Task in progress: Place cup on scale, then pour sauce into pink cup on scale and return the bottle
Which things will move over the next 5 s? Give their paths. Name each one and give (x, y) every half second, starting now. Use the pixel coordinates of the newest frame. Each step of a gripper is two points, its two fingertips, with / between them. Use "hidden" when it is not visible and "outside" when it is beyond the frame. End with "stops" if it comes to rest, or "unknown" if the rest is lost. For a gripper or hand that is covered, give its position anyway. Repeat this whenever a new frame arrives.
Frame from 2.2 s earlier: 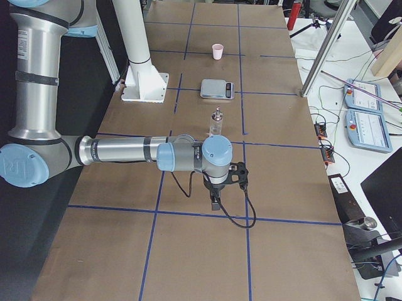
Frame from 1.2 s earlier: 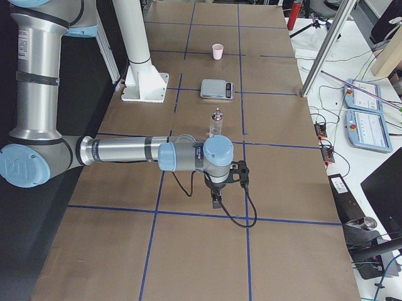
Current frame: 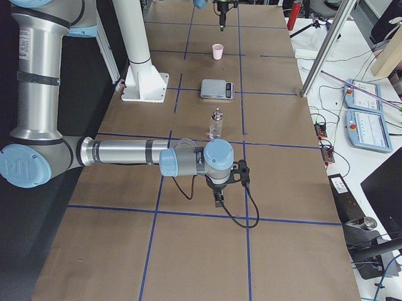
pink cup: (217, 51) (217, 51) (217, 51) (217, 51) (217, 51) (217, 56) (217, 63) (216, 71) (216, 75) (216, 78) (217, 79)
robot's left gripper: (224, 29)/(222, 32) (222, 37)/(222, 41) (222, 41)/(222, 45) (219, 44)/(219, 49) (217, 47)/(217, 50) (218, 47)/(218, 47) (221, 54)/(221, 54) (215, 68)/(215, 69) (215, 73)/(215, 73) (216, 76)/(216, 76) (216, 76)/(217, 76)
robot's right gripper: (215, 180)/(218, 201) (215, 179)/(218, 200) (215, 180)/(218, 201) (214, 180)/(218, 202) (214, 181)/(217, 203) (214, 183)/(216, 204) (215, 180)/(218, 202) (217, 170)/(222, 191) (216, 156)/(222, 175) (215, 149)/(221, 168) (213, 142)/(220, 160)

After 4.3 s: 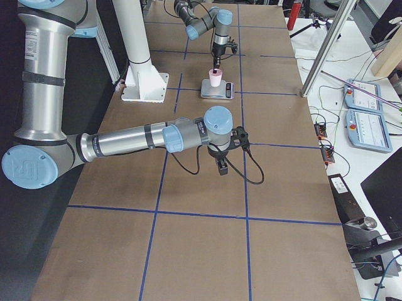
robot's left gripper: (215, 74)/(215, 75) (217, 76)/(217, 77) (216, 74)/(216, 76) (216, 65)/(217, 70) (220, 60)/(221, 65) (226, 51)/(225, 56) (238, 31)/(235, 36) (242, 14)/(239, 20) (243, 10)/(239, 17) stops
robot's right gripper: (215, 151)/(221, 170) (214, 146)/(221, 165) (212, 132)/(219, 151) (207, 119)/(212, 136) (200, 115)/(202, 130) (197, 115)/(198, 128) (203, 117)/(203, 130) (205, 121)/(205, 133) (207, 117)/(207, 130) (208, 117)/(208, 130) (211, 119)/(211, 131)

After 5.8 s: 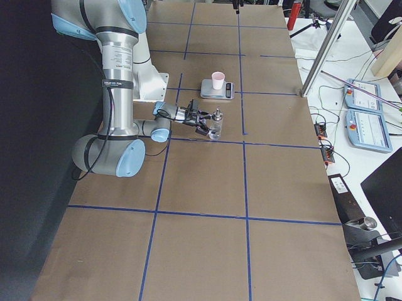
clear glass sauce bottle: (216, 124) (216, 124) (216, 124) (217, 120) (220, 111) (222, 102) (224, 96) (226, 92) (229, 88) (229, 85) (228, 84)
robot's right gripper: (216, 120)/(216, 132) (217, 122)/(217, 134) (219, 122)/(218, 134) (220, 121)/(220, 131) (222, 113)/(223, 122) (225, 103)/(227, 111) (225, 93)/(229, 101) (226, 91)/(230, 99) (230, 85)/(234, 92) (230, 88)/(235, 90) (228, 89)/(233, 86)

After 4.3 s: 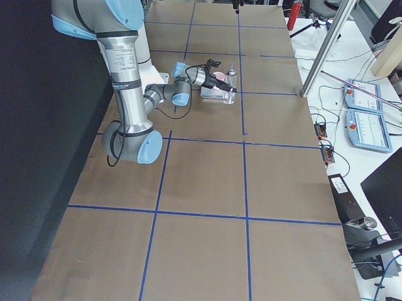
clear glass sauce bottle: (230, 85) (229, 85) (228, 84) (227, 83) (228, 82) (229, 81) (229, 81) (228, 83) (227, 84) (226, 87) (224, 93)
robot's right gripper: (231, 88)/(236, 91) (229, 89)/(234, 88) (226, 91)/(231, 85) (228, 89)/(233, 81) (229, 88)/(234, 78) (230, 87)/(234, 77) (229, 87)/(233, 76) (230, 86)/(234, 75) (229, 90)/(233, 81) (227, 91)/(231, 87) (225, 93)/(228, 93)

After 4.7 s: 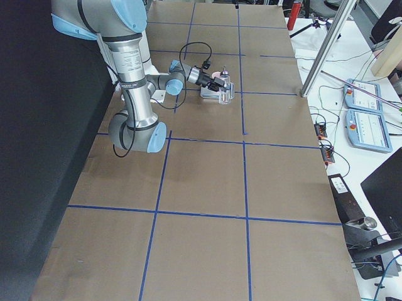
clear glass sauce bottle: (225, 88) (223, 97) (222, 107) (221, 116) (219, 122) (218, 124) (216, 124) stops
robot's right gripper: (226, 92)/(230, 89) (224, 94)/(226, 97) (224, 102)/(224, 109) (225, 114)/(224, 123) (224, 121)/(223, 130) (221, 122)/(221, 130) (220, 123)/(219, 132) (219, 124)/(219, 132) (216, 121)/(216, 134) (211, 123)/(211, 135) (202, 123)/(203, 135)

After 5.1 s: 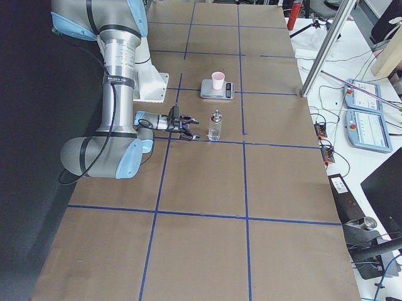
robot's left gripper: outside/(239, 5) outside/(239, 5) outside/(239, 6) outside/(239, 6) outside/(241, 1) outside outside outside outside outside outside
robot's right gripper: (199, 124)/(200, 137) (193, 138)/(195, 152) (194, 146)/(196, 161) (201, 153)/(202, 169) (209, 163)/(212, 179) (219, 175)/(224, 193) (219, 185)/(224, 207) (205, 177)/(206, 199) (207, 171)/(211, 193) (206, 170)/(211, 192) (210, 174)/(216, 196)

